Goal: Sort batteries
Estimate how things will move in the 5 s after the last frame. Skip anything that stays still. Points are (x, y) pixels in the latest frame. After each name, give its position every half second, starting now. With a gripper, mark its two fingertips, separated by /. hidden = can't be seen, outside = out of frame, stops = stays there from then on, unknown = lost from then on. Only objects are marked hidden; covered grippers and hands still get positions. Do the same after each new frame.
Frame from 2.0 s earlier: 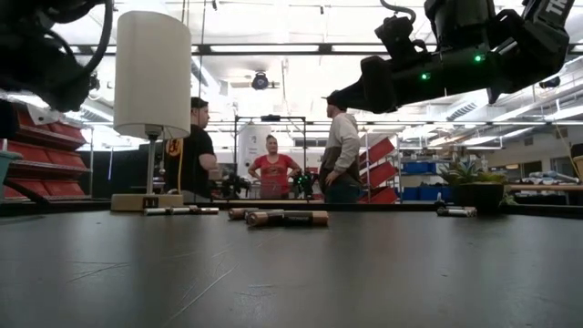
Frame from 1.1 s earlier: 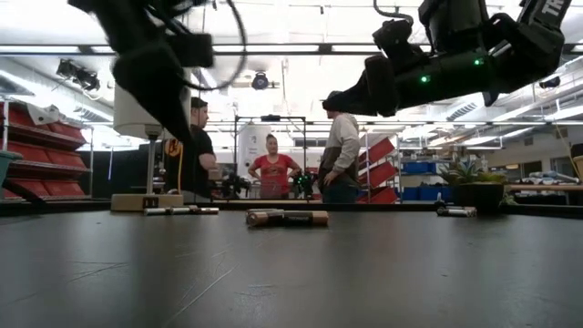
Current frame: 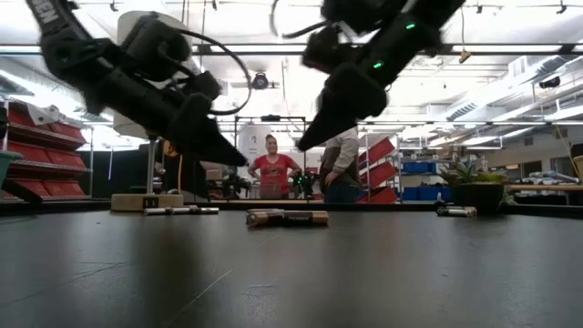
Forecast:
copper and black battery: (265, 214) (265, 214) (265, 214) (265, 214) (281, 206) (431, 133) (521, 89) hidden hidden hidden hidden
left gripper: (242, 166)/(248, 162) (221, 161)/(226, 158) (209, 166)/(214, 162) (206, 169)/(211, 165) (206, 169)/(211, 165) (223, 137)/(228, 133) (233, 120)/(238, 115) (230, 128)/(235, 123) (226, 136)/(232, 129) (222, 135)/(229, 126) (223, 131)/(229, 123)
right gripper: (302, 151)/(297, 146) (283, 194)/(272, 189) (271, 209)/(262, 203) (273, 217)/(266, 212) (286, 209)/(280, 204) (445, 134)/(437, 130) (541, 89)/(532, 86) outside (518, 97)/(513, 92) (467, 131)/(462, 127) (447, 168)/(441, 165)

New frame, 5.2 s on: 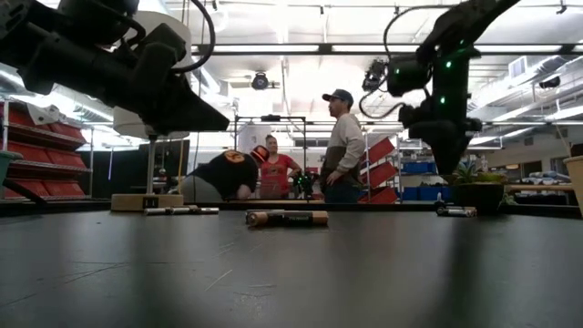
dark battery: (453, 210) (453, 210) (453, 210) (453, 210) (453, 210) (451, 205) (441, 174) (455, 140) hidden hidden hidden
right gripper: (448, 178)/(442, 175) (461, 202)/(452, 198) (459, 209)/(450, 206) (457, 212)/(449, 210) (456, 212)/(451, 210) (454, 208)/(449, 205) (440, 175)/(435, 173) (453, 142)/(447, 138) outside outside outside

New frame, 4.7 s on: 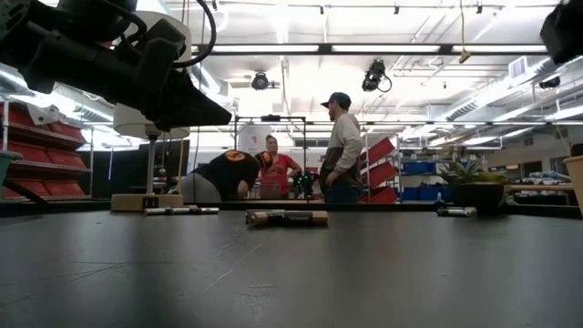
left gripper: (226, 124)/(232, 117) (226, 124)/(232, 117) (226, 124)/(232, 117) (226, 124)/(232, 117) (226, 124)/(232, 117) (226, 124)/(232, 117) (221, 133)/(227, 125) (212, 147)/(219, 139) (207, 161)/(216, 155) (205, 175)/(217, 171) (218, 194)/(228, 190)
right gripper: outside (581, 139)/(574, 136) (581, 169)/(581, 163) (581, 170)/(580, 162) outside (530, 118)/(526, 113) (463, 126)/(458, 121) (350, 141)/(345, 135) (286, 140)/(281, 134) (280, 136)/(276, 131) (299, 123)/(296, 118)

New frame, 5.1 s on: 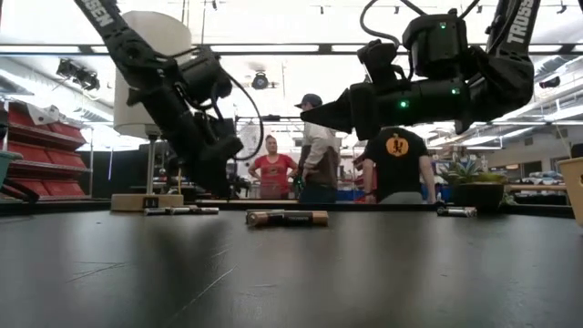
thin black battery: (206, 211) (206, 211) (205, 211) (205, 211) (205, 211) (206, 211) (204, 171) (127, 127) hidden hidden hidden
left gripper: (221, 199)/(230, 194) (216, 214)/(209, 210) (217, 214)/(213, 211) (235, 200)/(229, 198) (212, 208)/(205, 206) (206, 215)/(202, 212) (203, 173)/(202, 170) (122, 128)/(126, 125) outside outside outside
right gripper: (302, 119)/(300, 115) (302, 118)/(299, 113) (302, 118)/(299, 113) (302, 118)/(299, 113) (302, 118)/(299, 113) (302, 118)/(299, 113) (304, 123)/(302, 119) (308, 128)/(306, 124) (313, 132)/(310, 128) stops

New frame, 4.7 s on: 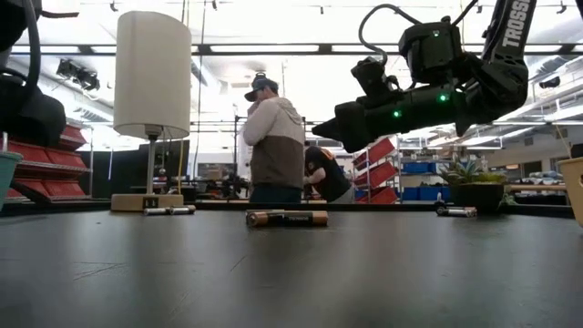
black and silver battery: (464, 211) (464, 211) (464, 211) (464, 211) (464, 211) (464, 211) (464, 211) (464, 211) (464, 211) (487, 184) (525, 138)
left gripper: outside outside outside outside outside (214, 106)/(219, 101) (224, 103)/(228, 98) (228, 105)/(232, 101) (228, 107)/(232, 103) (229, 99)/(234, 95) (232, 86)/(237, 82)
right gripper: (313, 133)/(311, 128) (313, 135)/(310, 130) (322, 138)/(318, 134) (345, 145)/(340, 141) (368, 152)/(362, 148) (399, 162)/(392, 158) (441, 176)/(435, 173) (463, 196)/(455, 193) (467, 210)/(460, 207) (495, 186)/(489, 182) (539, 138)/(534, 134)

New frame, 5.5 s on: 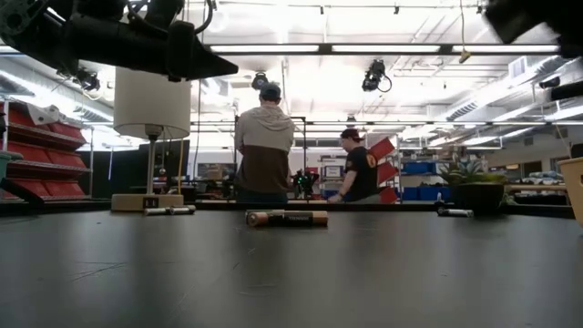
copper and black battery: (265, 217) (265, 217) (265, 217) (265, 217) (265, 217) (265, 217) (265, 217) (265, 216) (264, 215) (282, 182) (320, 125)
left gripper: (235, 73)/(240, 68) (235, 75)/(240, 70) (235, 77)/(240, 71) (235, 79)/(240, 73) (234, 89)/(239, 82) (234, 115)/(240, 108) (244, 150)/(251, 144) (249, 177)/(255, 171) (253, 204)/(260, 197) (275, 188)/(284, 181) (316, 131)/(324, 124)
right gripper: (581, 90)/(578, 87) outside outside outside (445, 109)/(433, 104) (336, 126)/(330, 115) (324, 103)/(319, 96) (331, 105)/(327, 97) (338, 106)/(334, 98) (348, 102)/(344, 94) (359, 110)/(354, 105)

